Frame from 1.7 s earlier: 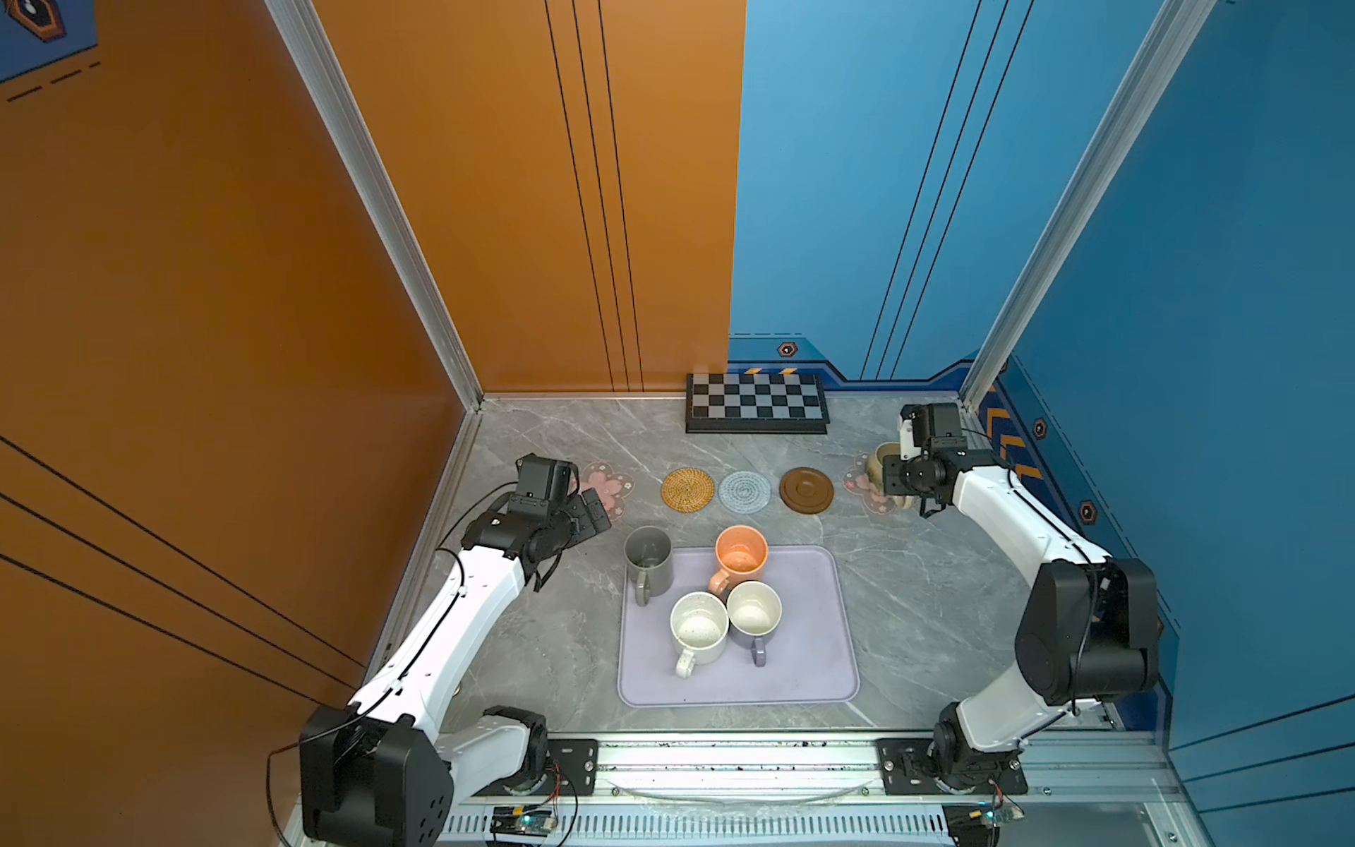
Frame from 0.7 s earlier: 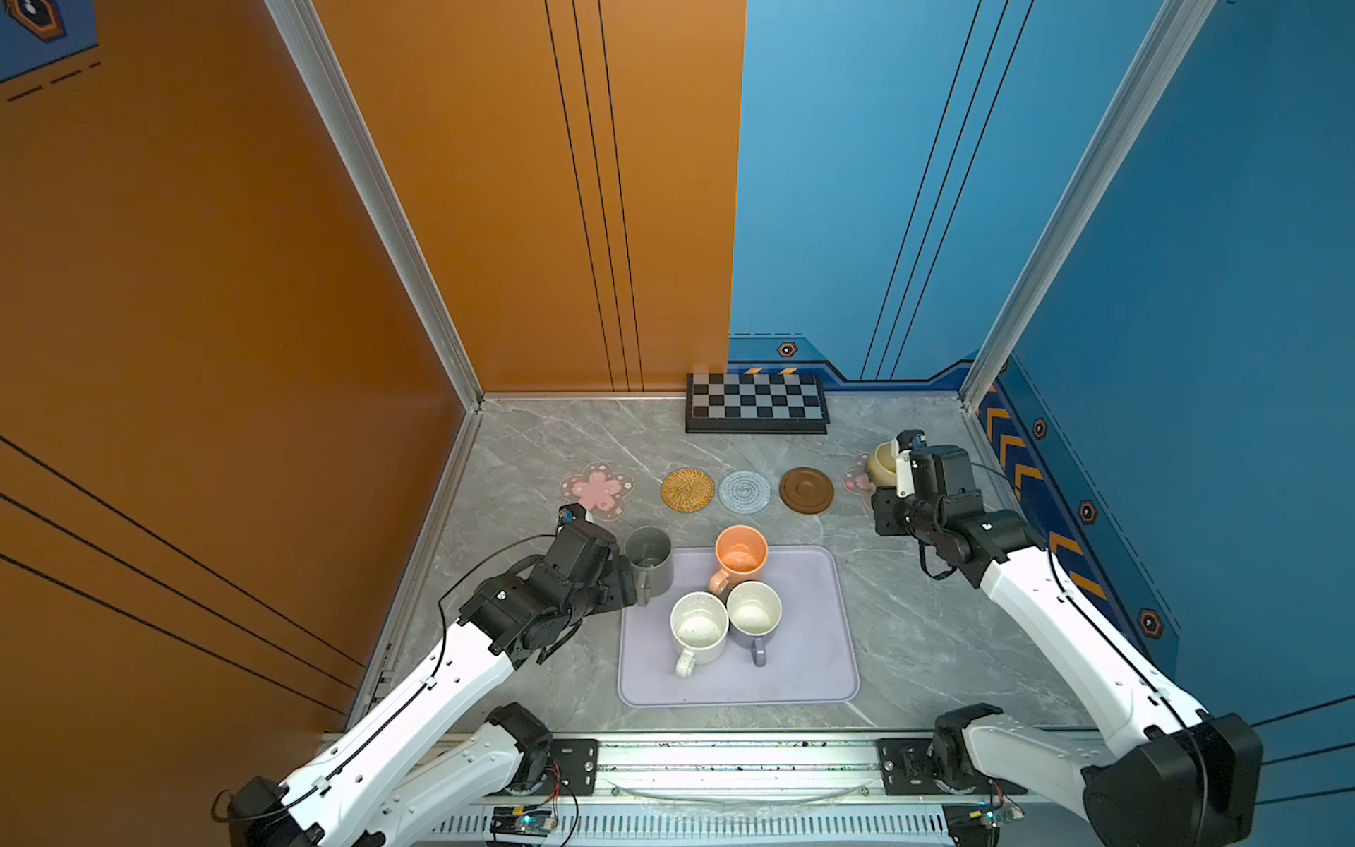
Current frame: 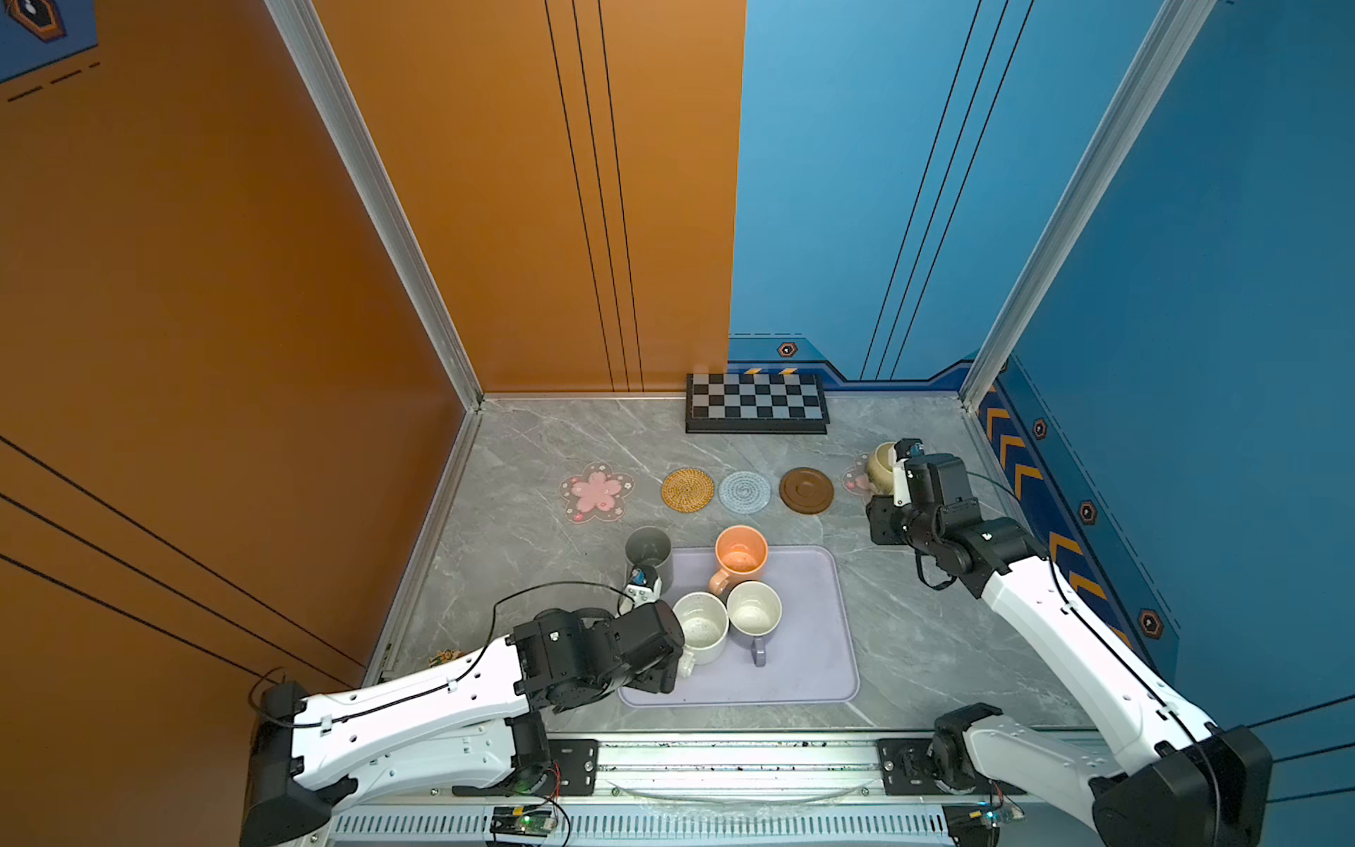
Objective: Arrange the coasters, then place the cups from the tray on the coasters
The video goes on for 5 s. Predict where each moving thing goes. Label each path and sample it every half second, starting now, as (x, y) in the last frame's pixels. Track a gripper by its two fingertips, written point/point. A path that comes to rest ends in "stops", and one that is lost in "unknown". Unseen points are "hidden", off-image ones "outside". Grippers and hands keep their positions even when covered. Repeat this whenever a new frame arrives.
white mug: (699, 629) (699, 629) (699, 629) (699, 629) (699, 629) (699, 629) (699, 627) (699, 625) (699, 619) (699, 613) (691, 601)
robot's left gripper: (629, 646)/(676, 657) (657, 655)/(701, 672) (666, 662)/(709, 678) (668, 671)/(705, 684) (679, 665)/(710, 676) (682, 663)/(704, 670) (684, 661)/(695, 664) (685, 660)/(695, 663) stops

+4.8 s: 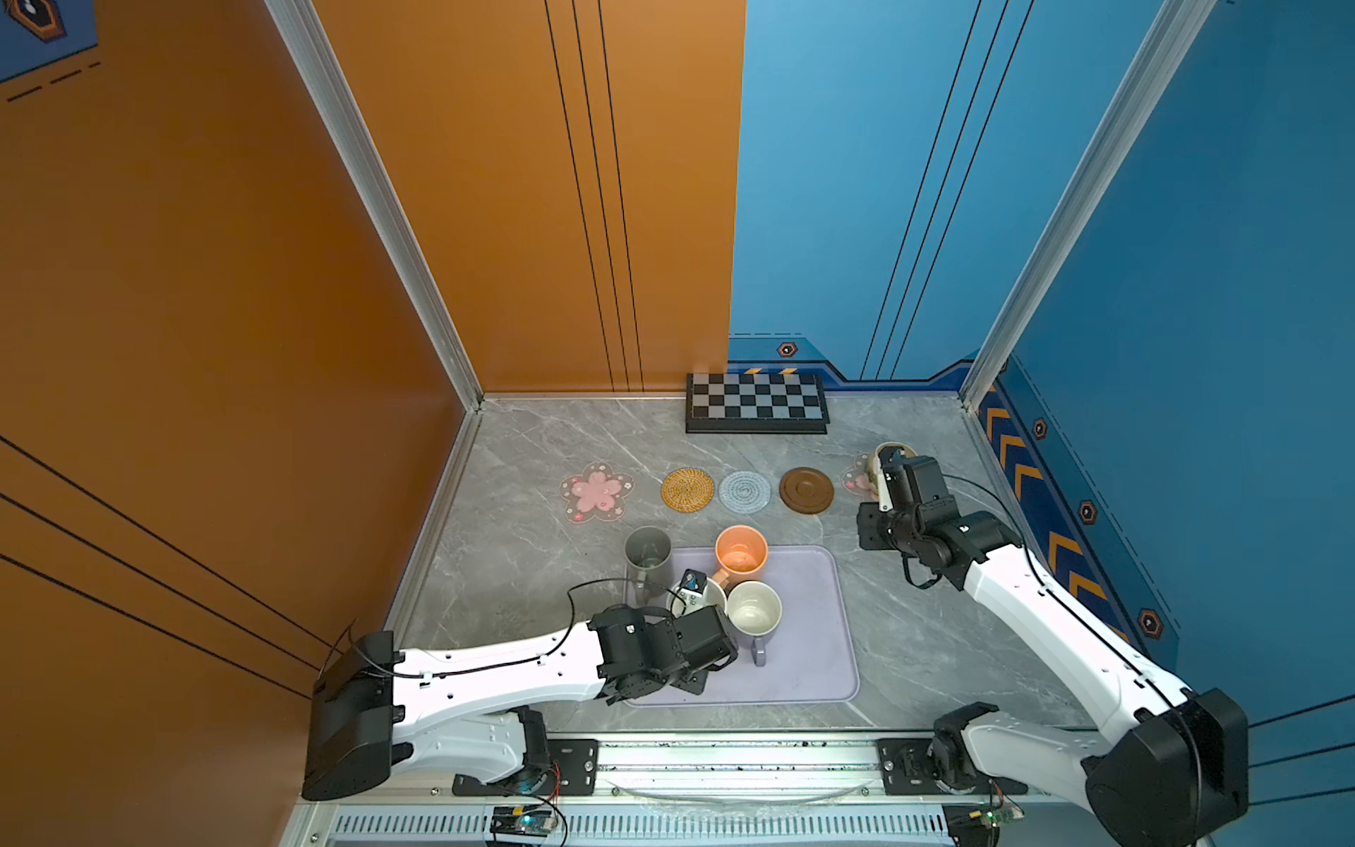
white mug: (699, 610) (679, 588) (660, 566) (629, 543) (595, 521) (572, 514) (563, 490) (571, 468) (584, 457) stops
robot's left gripper: (684, 651)/(694, 654) (672, 637)/(682, 641) (647, 616)/(658, 619) (620, 584)/(631, 585) (586, 568)/(597, 568) (564, 556)/(574, 554) (560, 528)/(569, 525) (571, 502)/(580, 500) (584, 489)/(593, 487) (591, 487)/(600, 486) (593, 480)/(602, 479)
robot's right gripper: (858, 520)/(880, 520) (856, 519)/(879, 519) (855, 520)/(877, 520) (853, 521)/(875, 521) (850, 518)/(872, 518) (843, 506)/(865, 506) (837, 476)/(859, 477) (833, 453)/(855, 454) stops

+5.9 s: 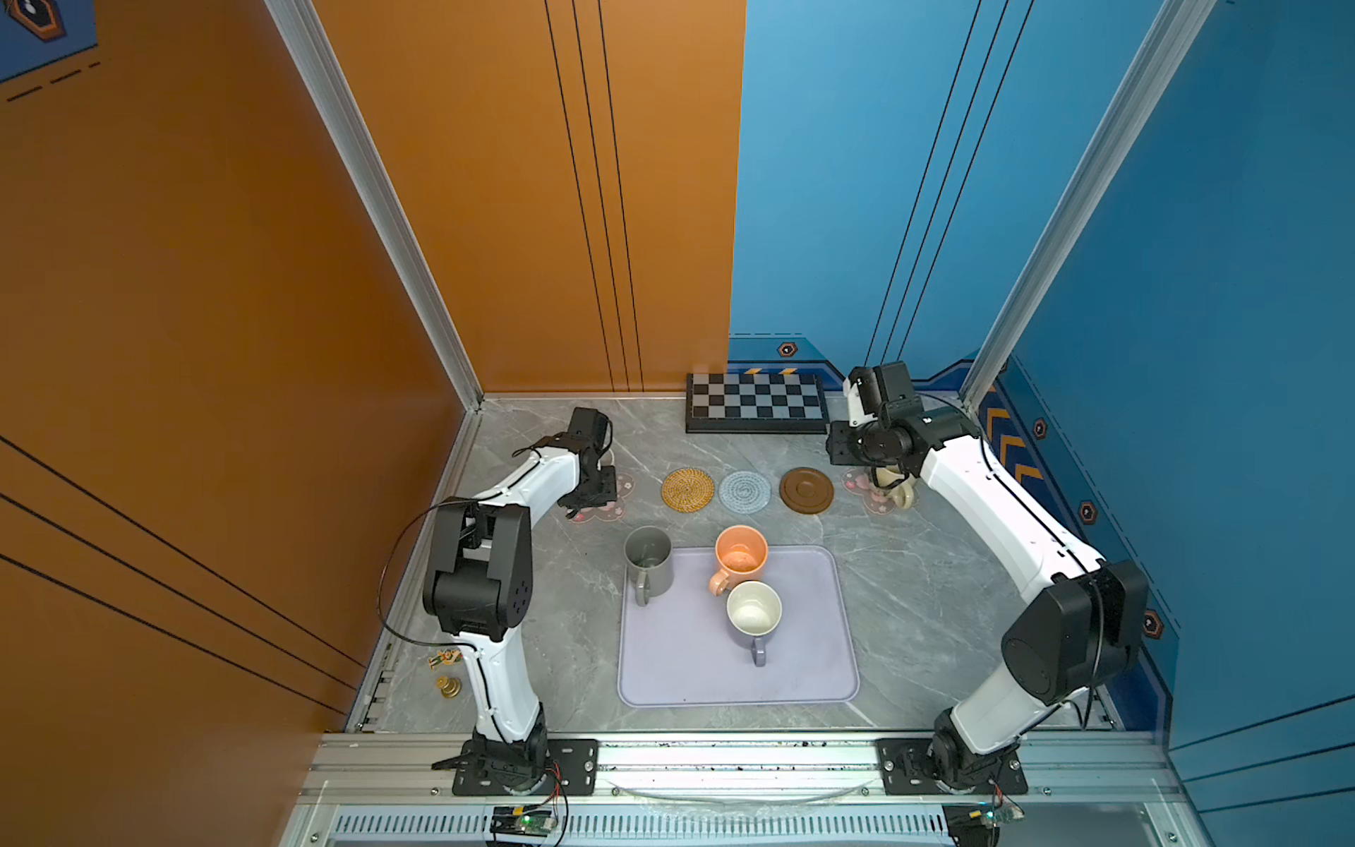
robot's left gripper: (591, 498)/(599, 497) (593, 497)/(601, 496) (593, 500)/(603, 498) (589, 510)/(605, 507) (578, 509)/(596, 505) (573, 515)/(593, 511) (572, 544)/(593, 539) (572, 542)/(593, 537) (571, 544)/(593, 539) stops
robot's right gripper: (828, 446)/(849, 447) (827, 446)/(849, 447) (823, 448)/(844, 449) (805, 459)/(827, 457) (796, 468)/(818, 464) (793, 503)/(817, 496) (796, 554)/(822, 547) (779, 626)/(804, 615) (757, 677)/(783, 663) (747, 663)/(773, 653) (746, 656)/(770, 648)

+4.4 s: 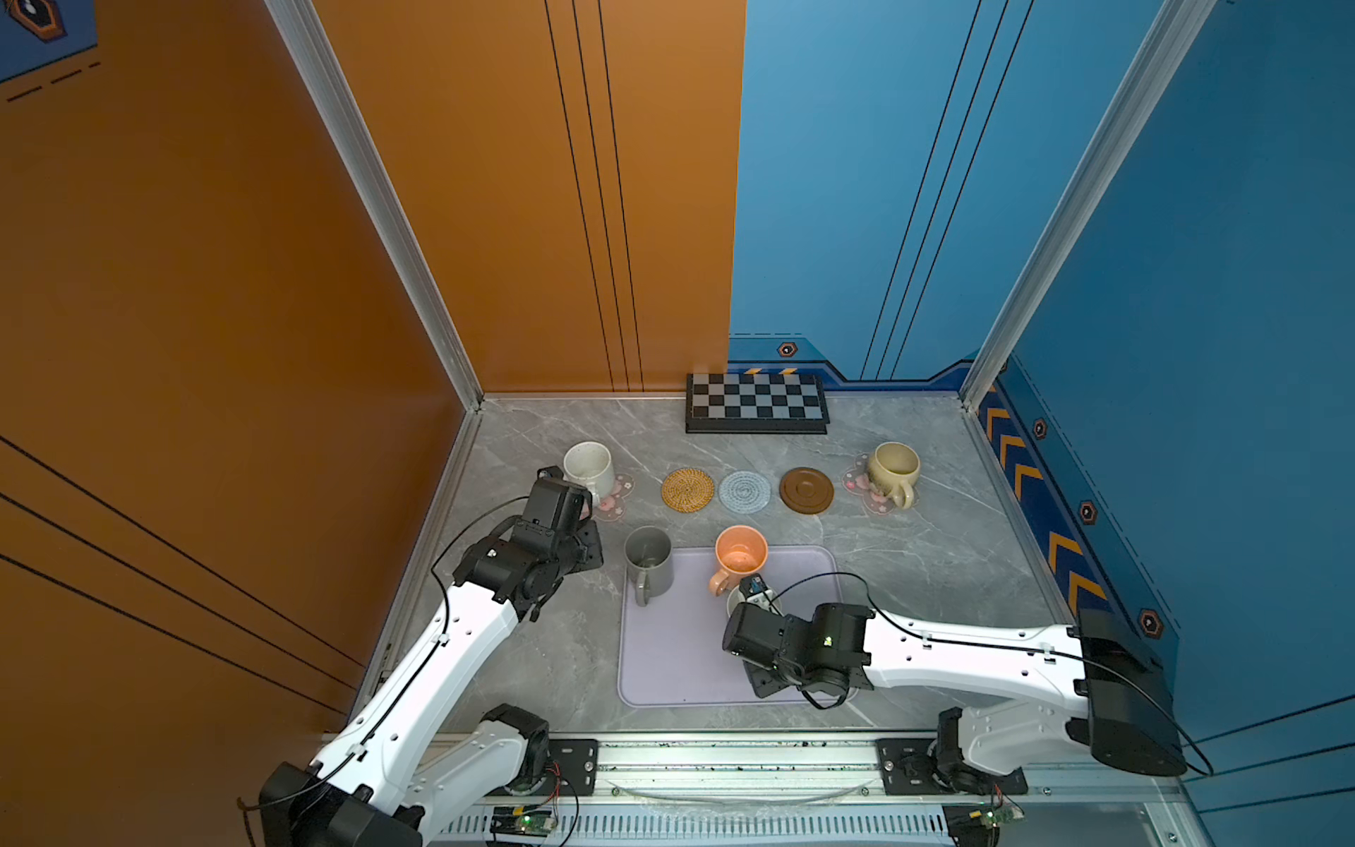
lavender mug with cream interior: (754, 616) (754, 616) (754, 616) (754, 616) (757, 614) (777, 600) (810, 569) (834, 531) (837, 507) (840, 483) (828, 472)
robot's right gripper: (749, 666)/(775, 655) (745, 659)/(769, 650) (751, 654)/(769, 648) (757, 653)/(765, 650) (763, 653)/(771, 650) (782, 643)/(791, 641) (815, 612)/(823, 611) (837, 572)/(846, 571) (841, 542)/(849, 542) (840, 513)/(848, 513) (827, 505)/(834, 505)

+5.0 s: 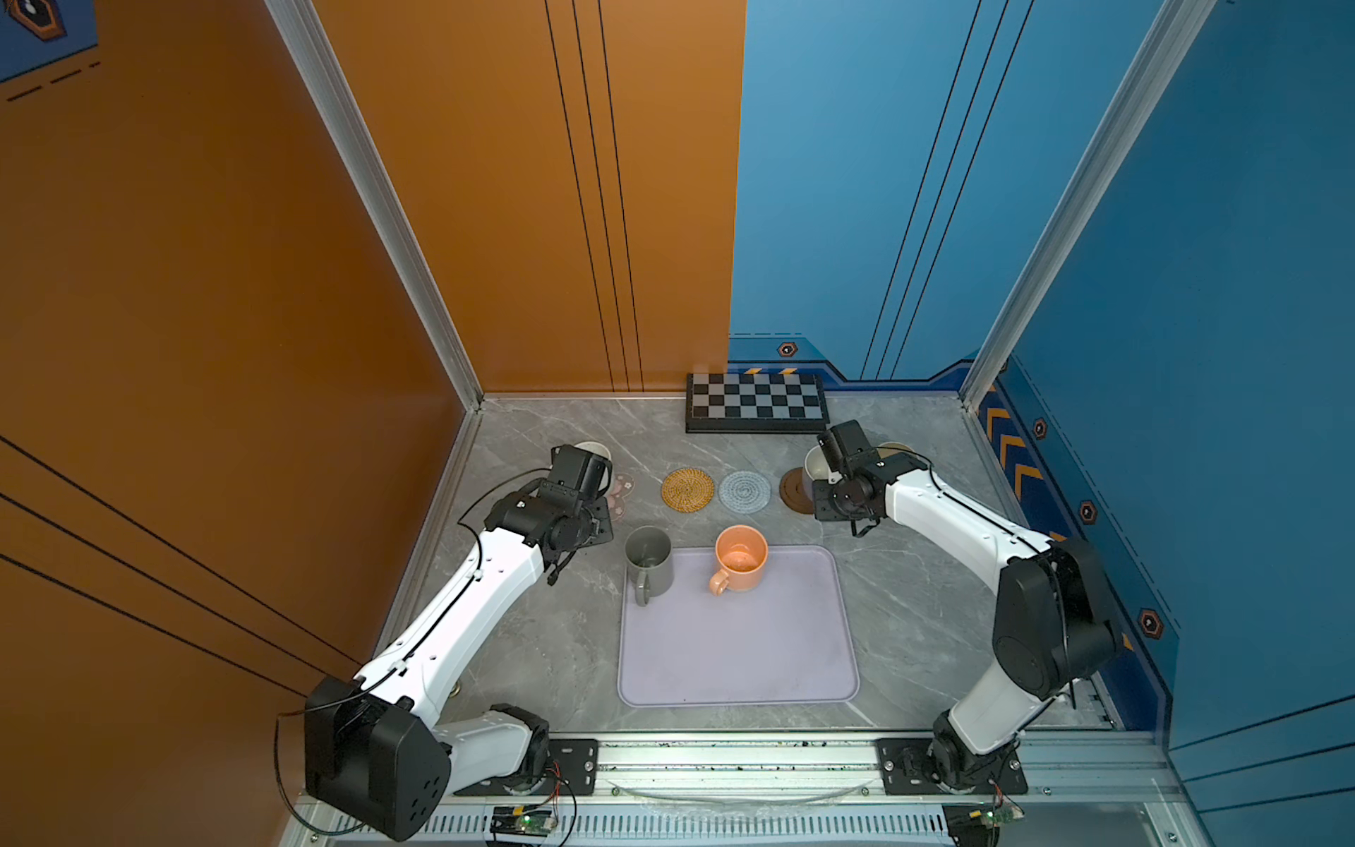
robot's left gripper: (576, 527)/(597, 522) (576, 529)/(598, 525) (578, 530)/(600, 526) (579, 530)/(600, 526) (579, 530)/(600, 526) (577, 529)/(598, 525) (574, 533)/(596, 529) (579, 553)/(604, 551) (598, 579)/(623, 581) (614, 591)/(639, 594) (624, 595)/(651, 598)
robot's right gripper: (827, 505)/(834, 505) (817, 499)/(824, 499) (813, 498)/(820, 498) (813, 501)/(819, 500) (812, 503)/(818, 503) (807, 509)/(824, 509) (808, 496)/(828, 496) (812, 485)/(836, 484) (823, 478)/(849, 478) (831, 480)/(860, 482) (843, 481)/(875, 485)

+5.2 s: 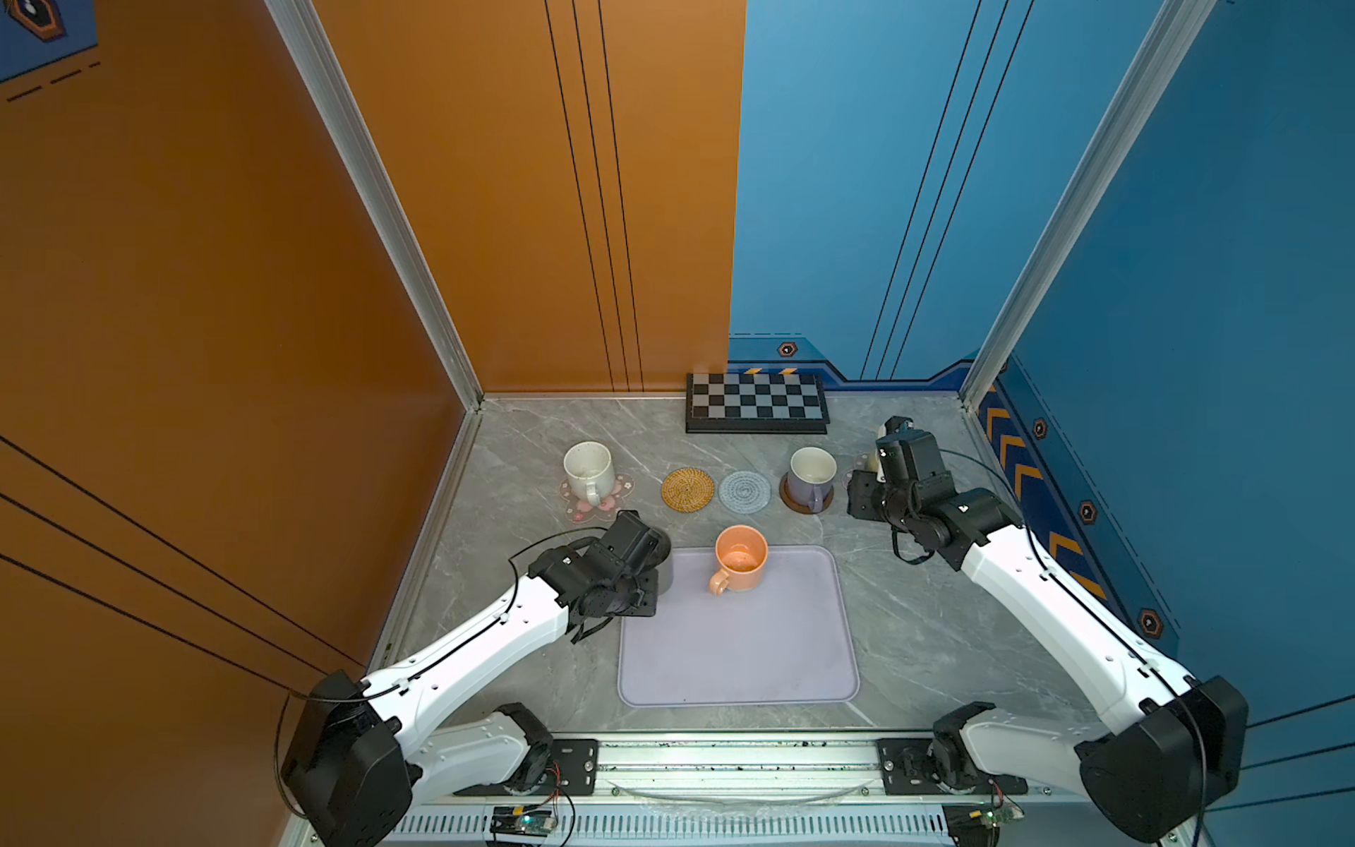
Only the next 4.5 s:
robot's left gripper: (627, 593)/(654, 594) (627, 592)/(653, 592) (630, 583)/(655, 584) (637, 585)/(652, 585) (639, 585)/(656, 586) (644, 584)/(662, 585) (650, 585)/(656, 586) (652, 589)/(659, 589) (661, 592)/(668, 593) (649, 593)/(656, 594)

